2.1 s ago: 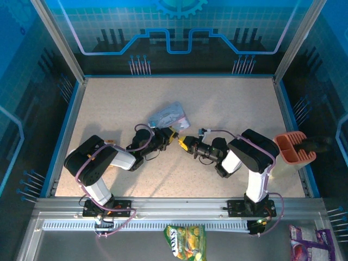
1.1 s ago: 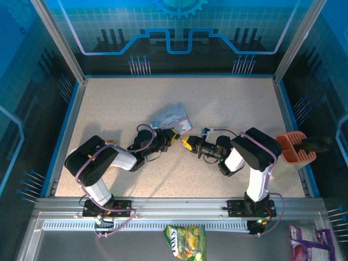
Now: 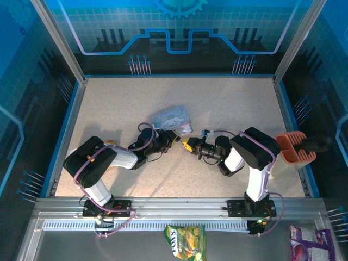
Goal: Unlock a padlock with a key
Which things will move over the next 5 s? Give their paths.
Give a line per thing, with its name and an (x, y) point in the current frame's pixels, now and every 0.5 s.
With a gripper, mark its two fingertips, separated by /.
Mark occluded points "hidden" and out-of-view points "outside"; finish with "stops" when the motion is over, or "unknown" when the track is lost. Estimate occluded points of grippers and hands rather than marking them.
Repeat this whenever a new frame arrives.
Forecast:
light blue tin box: (172, 122) (173, 123) (175, 124) (174, 124) (174, 122) (175, 121) (176, 121) (174, 118) (170, 114) (169, 116) (169, 117)
small dark padlock: (177, 139) (179, 140) (181, 139) (180, 140) (179, 138) (178, 138) (179, 137) (178, 132) (172, 128) (169, 133) (169, 133)
small silver key on ring: (182, 141) (182, 142) (183, 141) (183, 141) (181, 140) (181, 140) hidden hidden (151, 139) stops
robot's left gripper: (178, 134)/(178, 133) (179, 135)/(179, 133) (181, 135)/(182, 134) (180, 136)/(180, 135) (178, 134)/(178, 133) (179, 133)/(179, 132) (179, 132)/(180, 131) (177, 126)/(178, 125) (173, 123)/(174, 122) (167, 130)/(170, 130) (150, 130)/(162, 130)
robot's right gripper: (184, 141)/(184, 141) (184, 141)/(184, 141) (185, 139)/(185, 139) (185, 140)/(185, 140) (183, 139)/(183, 139) (182, 139)/(183, 139) (181, 141)/(181, 143) (182, 148)/(183, 150) (183, 150)/(184, 152) (188, 145)/(191, 147) (201, 145)/(208, 145)

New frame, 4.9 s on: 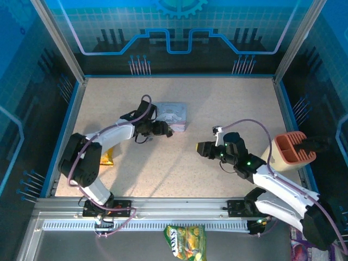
small silver key on ring: (151, 139) hidden hidden hidden hidden hidden hidden hidden hidden (174, 167) (173, 167)
robot's left gripper: (155, 129)/(165, 129) (141, 136)/(153, 138) (148, 134)/(157, 136) (150, 133)/(154, 135) (149, 137)/(151, 137) (150, 133)/(150, 133) (176, 131)/(176, 131) (186, 138)/(186, 138) (188, 139)/(188, 139) (186, 138)/(187, 138) (163, 148)/(169, 150)
robot's right gripper: (199, 144)/(205, 144) (210, 148)/(219, 149) (211, 151)/(219, 152) (211, 152)/(219, 154) (210, 152)/(217, 154) (209, 152)/(217, 154) (193, 149)/(200, 144) (185, 151)/(187, 146) (185, 149)/(186, 148) (188, 148)/(190, 145) (190, 160)/(195, 158)

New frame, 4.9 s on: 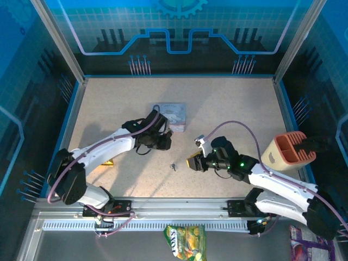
small silver key on ring: (173, 167) (173, 167) (173, 167) hidden hidden hidden (187, 154) (187, 157) (188, 159) (188, 160) (188, 162)
robot's left gripper: (163, 142)/(168, 143) (173, 159)/(179, 161) (170, 161)/(178, 165) (172, 165)/(176, 166) (170, 163)/(172, 163) (174, 160)/(174, 160) (183, 153)/(183, 153) (186, 154)/(186, 154) (187, 156)/(187, 156) (186, 159)/(186, 159) (186, 160)/(186, 160)
robot's right gripper: (189, 159)/(193, 157) (198, 156)/(203, 155) (202, 156)/(207, 155) (201, 156)/(206, 156) (201, 155)/(206, 155) (197, 155)/(202, 154) (189, 160)/(192, 156) (188, 162)/(189, 159) (189, 162)/(191, 158) (190, 159)/(192, 154) (188, 163)/(189, 161)

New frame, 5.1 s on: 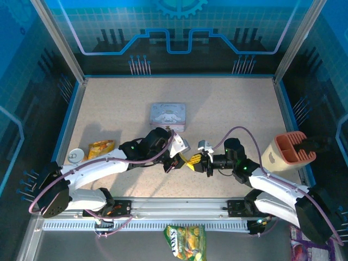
robot's left gripper: (186, 160)/(186, 160) (186, 161)/(186, 161) (183, 155)/(186, 161) (181, 154)/(183, 158) (182, 158)/(183, 160) (183, 156)/(184, 158) (180, 157)/(182, 162) (181, 160)/(181, 160) (182, 159)/(182, 159) stops
robot's right gripper: (188, 162)/(189, 161) (190, 161)/(190, 161) (191, 155)/(191, 155) (191, 151)/(191, 151) (188, 153)/(188, 153) (187, 155)/(187, 155) (187, 157)/(187, 157) stops

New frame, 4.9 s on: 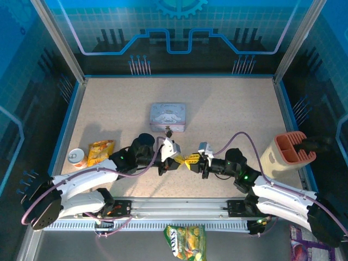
small silver key on ring: (185, 159) (186, 159) hidden hidden hidden hidden hidden hidden hidden (188, 141) (188, 139)
robot's left gripper: (184, 160)/(184, 160) (185, 161)/(185, 161) (184, 161)/(184, 161) (184, 155)/(184, 155) (190, 156)/(190, 156) (189, 156)/(189, 156) (190, 155)/(190, 156) (191, 153)/(192, 155) (175, 130)/(178, 133) (185, 135)/(188, 137) (186, 136)/(188, 137)
robot's right gripper: (186, 159)/(186, 158) (193, 154)/(199, 148) (194, 154)/(200, 149) (199, 152)/(203, 155) (197, 154)/(200, 158) (196, 154)/(198, 159) (195, 155)/(196, 158) (198, 155)/(198, 155) (197, 146)/(197, 146) (193, 140)/(193, 140) (191, 138)/(191, 138)

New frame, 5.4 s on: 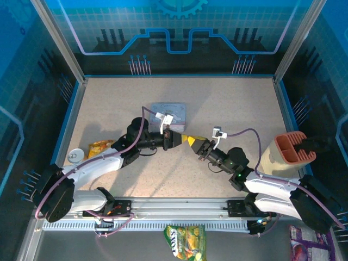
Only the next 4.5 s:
small dark padlock: hidden hidden hidden hidden hidden hidden (169, 133) (169, 133) (172, 131) (175, 128)
small silver key on ring: (189, 138) (190, 138) (189, 137) (189, 135) (189, 135) (190, 135) (194, 137) (195, 140) stops
robot's left gripper: (187, 135)/(187, 135) (187, 134)/(188, 134) (187, 135)/(187, 135) (186, 130)/(186, 130) (186, 130)/(186, 130) (186, 130)/(187, 131) (165, 123)/(172, 124) (157, 135)/(166, 134) (164, 131)/(172, 130) (168, 127)/(175, 126)
robot's right gripper: (191, 136)/(191, 136) (193, 131)/(195, 131) (190, 133)/(190, 133) (191, 135)/(191, 135) (191, 136)/(191, 135) (191, 136)/(191, 136) (197, 138)/(197, 138) (197, 141)/(197, 141) stops

